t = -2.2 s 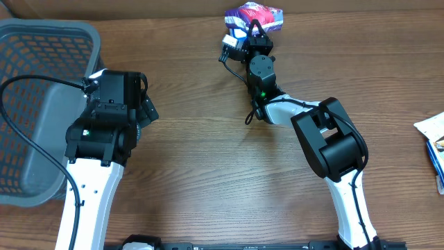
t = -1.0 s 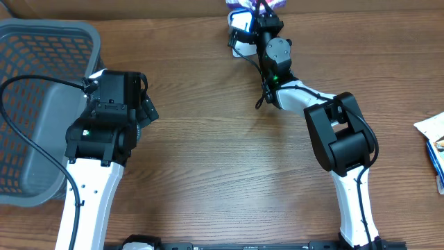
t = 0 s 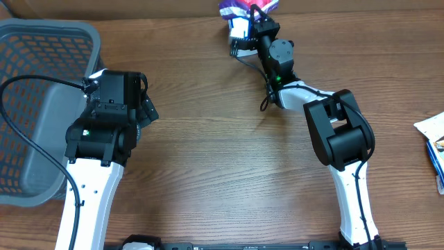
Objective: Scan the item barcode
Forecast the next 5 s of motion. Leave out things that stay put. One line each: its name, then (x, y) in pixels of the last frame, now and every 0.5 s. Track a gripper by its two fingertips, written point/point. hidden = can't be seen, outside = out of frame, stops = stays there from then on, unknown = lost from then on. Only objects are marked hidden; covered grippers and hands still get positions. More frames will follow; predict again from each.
robot's left gripper: (100, 124)/(138, 104) (100, 124)/(138, 104) (100, 124)/(138, 104) (100, 124)/(138, 104) (100, 124)/(138, 104) (100, 124)/(138, 104) (100, 123)/(138, 104) (81, 37)/(124, 16) (38, 34)/(91, 25) (13, 69)/(83, 56) outside/(47, 93)
robot's right gripper: (255, 8)/(255, 6) (257, 6)/(257, 5) (261, 5)/(262, 4) outside outside outside outside outside outside (416, 67)/outside (414, 93)/outside

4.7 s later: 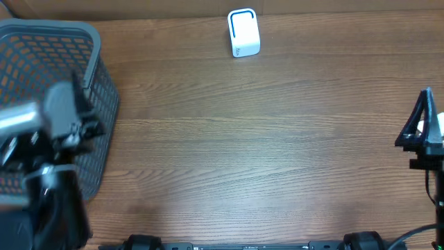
robot's left gripper: outside/(68, 75) outside/(51, 110) (22, 150)/(94, 145) (32, 220)/(107, 216) (69, 188)/(134, 196) (81, 177)/(142, 190) stops
robot's right gripper: (424, 90)/outside (434, 129)/outside outside (438, 192)/outside (423, 180)/outside (380, 129)/(421, 127) (360, 128)/(396, 128) (346, 131)/(376, 139) (342, 135)/(371, 143) (350, 133)/(380, 143) (352, 133)/(382, 143)

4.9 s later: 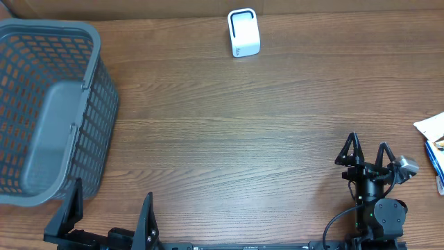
robot's left gripper: (81, 177)/(143, 190) (81, 177)/(142, 190) (81, 177)/(142, 190) (83, 176)/(144, 189) (104, 160)/(154, 168) (122, 142)/(163, 144) (129, 146)/(167, 147) stops

